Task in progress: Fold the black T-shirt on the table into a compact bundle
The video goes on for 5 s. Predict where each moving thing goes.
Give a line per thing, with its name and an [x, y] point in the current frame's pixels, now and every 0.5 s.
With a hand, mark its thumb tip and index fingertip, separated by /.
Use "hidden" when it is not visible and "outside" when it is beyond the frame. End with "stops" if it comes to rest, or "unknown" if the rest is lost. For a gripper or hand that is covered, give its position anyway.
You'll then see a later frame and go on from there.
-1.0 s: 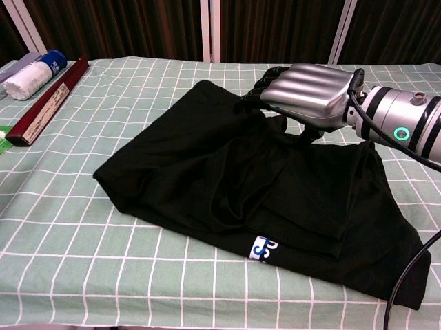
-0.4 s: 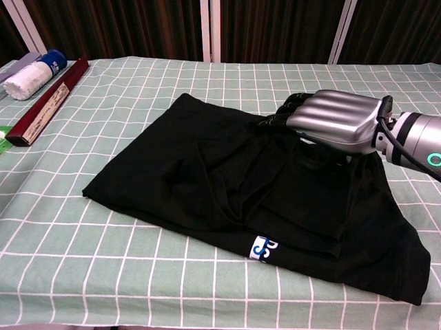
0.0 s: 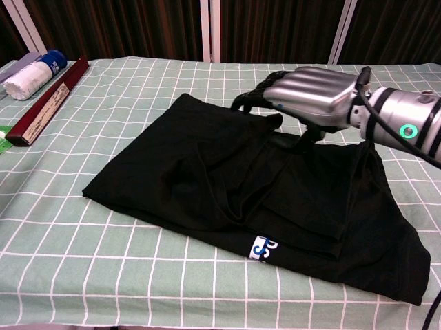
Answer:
black T-shirt: [260, 194] [260, 194] [260, 194] [260, 194] [260, 194] [260, 194] [274, 191] [300, 177] [255, 176] [238, 182] [238, 182]
silver and black robot hand: [274, 140]/[232, 110] [199, 152]/[160, 136] [299, 192]/[248, 173] [381, 208]/[327, 159] [418, 233]/[363, 179] [412, 234]/[356, 182] [419, 213]/[364, 172] [426, 125]/[387, 102] [294, 98]/[271, 88] [203, 135]/[183, 124] [200, 151]/[146, 130]

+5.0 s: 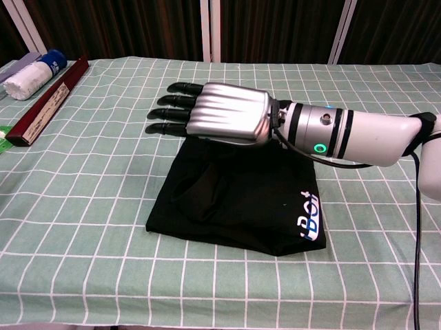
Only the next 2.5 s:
black T-shirt: [238, 182] [238, 182] [238, 182] [238, 182] [247, 172] [247, 172]
silver and black robot hand: [200, 151]/[146, 130] [265, 126]/[205, 85] [276, 190]/[213, 166] [291, 156]/[234, 125] [297, 142]/[258, 118] [377, 100]/[345, 41]

